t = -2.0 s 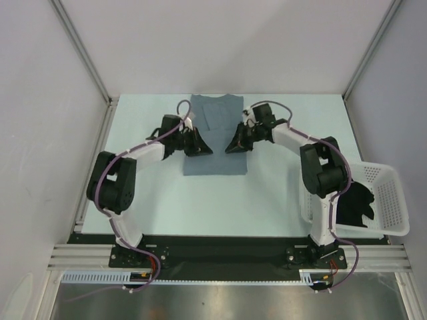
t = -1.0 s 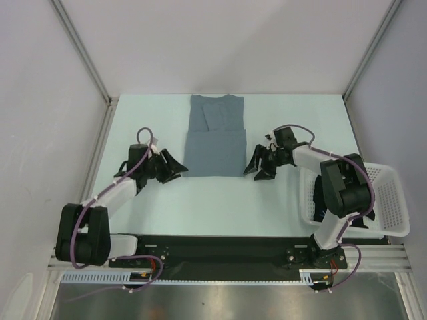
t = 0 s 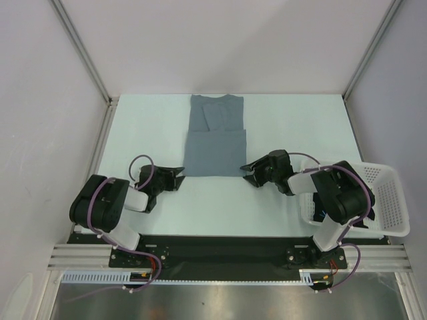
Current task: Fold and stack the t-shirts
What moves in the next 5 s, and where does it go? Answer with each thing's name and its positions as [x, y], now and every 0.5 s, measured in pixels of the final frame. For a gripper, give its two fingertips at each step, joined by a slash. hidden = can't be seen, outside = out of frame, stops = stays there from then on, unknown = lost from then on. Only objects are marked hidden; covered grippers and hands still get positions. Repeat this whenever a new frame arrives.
grey-blue t-shirt: [216, 136] [216, 136] [217, 142] [221, 163] [222, 171] [223, 159] [223, 151] [223, 145] stops
robot's left gripper: [183, 175]/[183, 168] [185, 171]/[185, 169] [186, 177]/[186, 177] [183, 198]/[183, 198] [178, 208]/[178, 208] [188, 153]/[188, 153] [196, 119]/[196, 119] [201, 114]/[201, 114] [200, 117]/[200, 117] [188, 108]/[194, 102] [204, 123]/[206, 120]
robot's right gripper: [242, 168]/[245, 176] [243, 171]/[243, 172] [244, 177]/[244, 177] [249, 205]/[249, 205] [250, 212]/[250, 212] [249, 162]/[249, 162] [249, 136]/[249, 136] [252, 130]/[252, 130] [251, 128]/[251, 128] [261, 112]/[268, 120] [223, 128]/[224, 130]

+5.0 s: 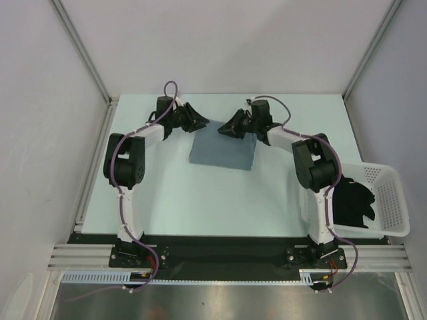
robot's left gripper: [205, 124]/[208, 121] [210, 129]/[212, 125] [210, 120]/[213, 118] [211, 150]/[213, 147] [212, 145]/[215, 142] [206, 155]/[209, 153] [227, 154]/[229, 152] [214, 148]/[218, 145] [213, 135]/[214, 131] [208, 124]/[210, 120] [193, 119]/[197, 116]
robot's right gripper: [220, 130]/[221, 131] [238, 142]/[238, 142] [238, 124]/[238, 125] [240, 156]/[240, 157] [228, 147]/[229, 147] [243, 159]/[244, 160] [234, 163]/[234, 164] [246, 156]/[247, 157] [228, 140]/[228, 141] [247, 129]/[248, 129] [258, 116]/[268, 125]

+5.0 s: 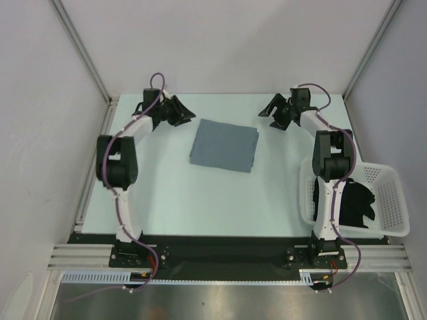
grey-blue t-shirt: [223, 146] [223, 146] [223, 146] [223, 146] [228, 147] [264, 145] [295, 135] [307, 127] [317, 120] [321, 117] [321, 117]
robot's left gripper: [192, 120]/[196, 116] [183, 167]/[188, 164] [181, 167]/[187, 164] [181, 167]/[187, 164] [182, 168]/[188, 165] [185, 176]/[190, 174] [186, 182]/[191, 180] [185, 180]/[190, 178] [185, 181]/[190, 178] [186, 180]/[190, 178] [188, 189]/[193, 185]
robot's right gripper: [259, 116]/[269, 125] [253, 129]/[263, 136] [250, 132]/[257, 136] [252, 136]/[253, 137] [259, 141]/[259, 141] [297, 140]/[298, 140] [327, 125]/[328, 125] [338, 103]/[339, 103] [343, 98]/[344, 98] [334, 92]/[354, 94] [239, 113]/[259, 116]

